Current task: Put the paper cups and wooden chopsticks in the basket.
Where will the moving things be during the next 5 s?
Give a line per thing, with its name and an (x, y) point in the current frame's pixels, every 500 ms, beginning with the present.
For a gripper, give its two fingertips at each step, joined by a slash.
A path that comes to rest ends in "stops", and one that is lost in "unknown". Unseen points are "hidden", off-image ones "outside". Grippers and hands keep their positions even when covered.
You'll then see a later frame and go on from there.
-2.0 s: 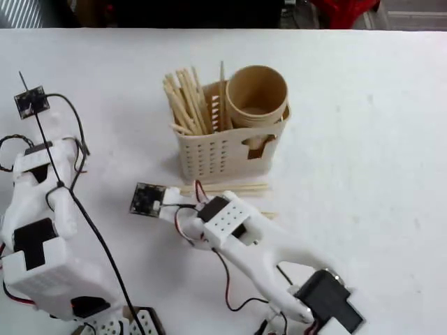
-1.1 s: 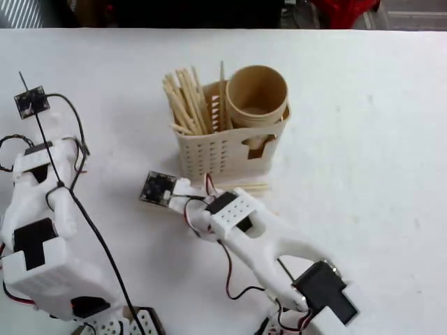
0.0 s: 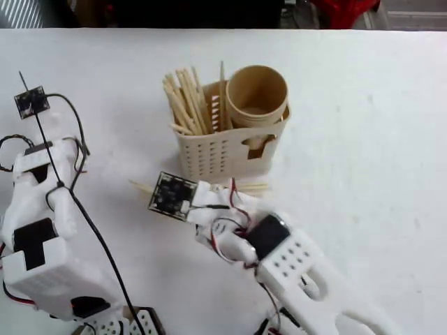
wooden chopstick: (198, 208) (203, 213) (207, 218) (207, 218) (207, 218) (207, 219) (207, 220) (209, 218) (205, 199) (170, 119) (143, 55)
wooden chopstick: (203, 212) (207, 221) (211, 230) (211, 230) (211, 230) (211, 230) (212, 230) (214, 230) stops
right gripper: (198, 211)/(200, 206) (198, 219)/(202, 209) (198, 227)/(203, 211) (198, 225)/(204, 210) (199, 224)/(205, 208) (199, 223)/(204, 211) (200, 222)/(202, 214) (200, 218)/(202, 213) (195, 199)/(198, 194) (169, 127)/(174, 122) (149, 70)/(156, 64)

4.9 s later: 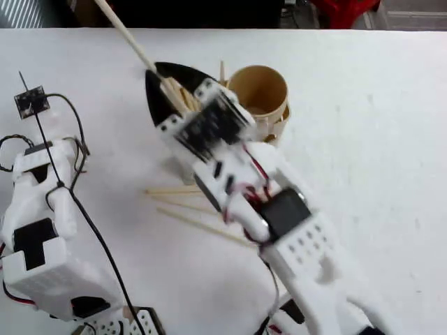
wooden chopstick: (142, 56) (144, 53) (154, 64) (175, 95) (187, 114) (187, 114) (187, 114) (187, 114) hidden (187, 114) (187, 114)
wooden chopstick: (217, 231) (217, 231) (217, 231) hidden hidden (215, 230) (209, 212) (173, 133) (168, 72) (187, 104) (191, 114)
right gripper: (149, 70)/(155, 64) (152, 69)/(162, 61) (160, 98)/(170, 86) (174, 171)/(182, 156) (188, 221)/(194, 204) (195, 229)/(199, 217) (196, 210)/(199, 205) (163, 129)/(169, 123) (158, 67)/(165, 62) (167, 99)/(181, 90) (184, 167)/(196, 154)

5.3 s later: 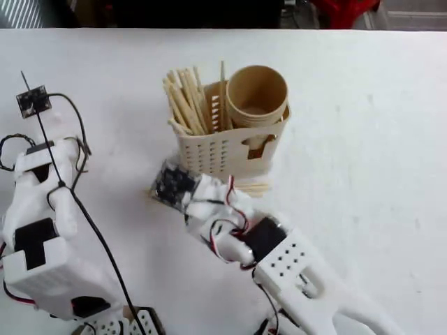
wooden chopstick: (205, 193) (205, 193) (208, 198) (210, 206) (212, 212) (212, 213) (212, 213) (209, 216) stops
wooden chopstick: (214, 211) (214, 211) (214, 211) (215, 214) (215, 216) (215, 216) (215, 216) (211, 221) stops
right gripper: (196, 211)/(205, 195) (202, 212)/(210, 197) (211, 203)/(217, 192) (210, 200)/(217, 188) (211, 197)/(217, 185) (215, 198)/(222, 187) (220, 199)/(226, 188) (205, 209)/(211, 193) (196, 209)/(202, 193) (187, 209)/(192, 193) (182, 207)/(187, 193)

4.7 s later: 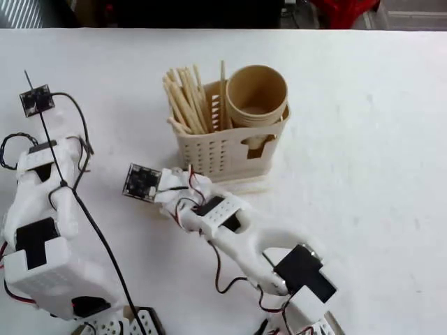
wooden chopstick: (207, 186) (207, 186) (211, 190) (215, 194) (215, 194) (217, 198) (219, 203) (221, 208) (220, 211) (219, 214) (217, 217)
wooden chopstick: (207, 195) (208, 195) (210, 196) (212, 198) (212, 198) (212, 203) (213, 211) (213, 218) (212, 218) (209, 218) (203, 218)
right gripper: (183, 209)/(189, 193) (182, 206)/(187, 193) (191, 207)/(196, 194) (207, 210)/(213, 194) (220, 207)/(227, 190) (219, 210)/(225, 195) (219, 211)/(224, 199) (218, 213)/(222, 204) (214, 220)/(219, 208) (209, 225)/(213, 212) (201, 228)/(204, 215)

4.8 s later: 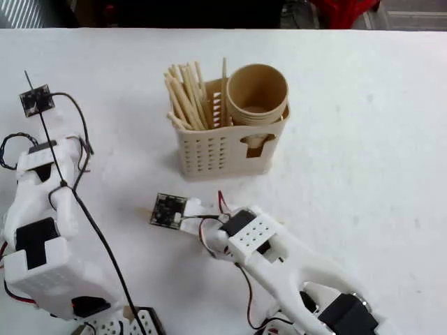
wooden chopstick: (218, 217) (217, 217) (217, 217) (212, 216) (193, 200) (194, 137) (195, 74) (205, 95) (207, 103) stops
right gripper: (204, 225)/(207, 214) (197, 232)/(200, 216) (183, 227)/(186, 212) (180, 216)/(182, 211) (179, 202)/(181, 196) (185, 141)/(190, 137) (192, 81)/(198, 78) (199, 80)/(218, 69) (190, 152)/(209, 137) (189, 205)/(198, 186) (193, 228)/(198, 207)

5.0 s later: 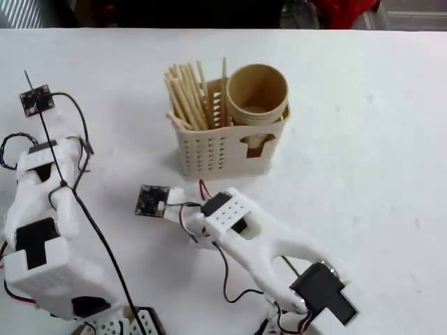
wooden chopstick: hidden (208, 215) (212, 214) (221, 198) (195, 114) (172, 56) (204, 87) (218, 101) stops
right gripper: (193, 228)/(198, 207) (195, 221)/(198, 209) (202, 215)/(204, 209) (205, 193)/(207, 188) (197, 124)/(203, 120) (164, 47)/(172, 44) (179, 52)/(200, 39) (182, 140)/(197, 121) (186, 202)/(192, 183) (194, 211)/(200, 195) (201, 218)/(206, 204)

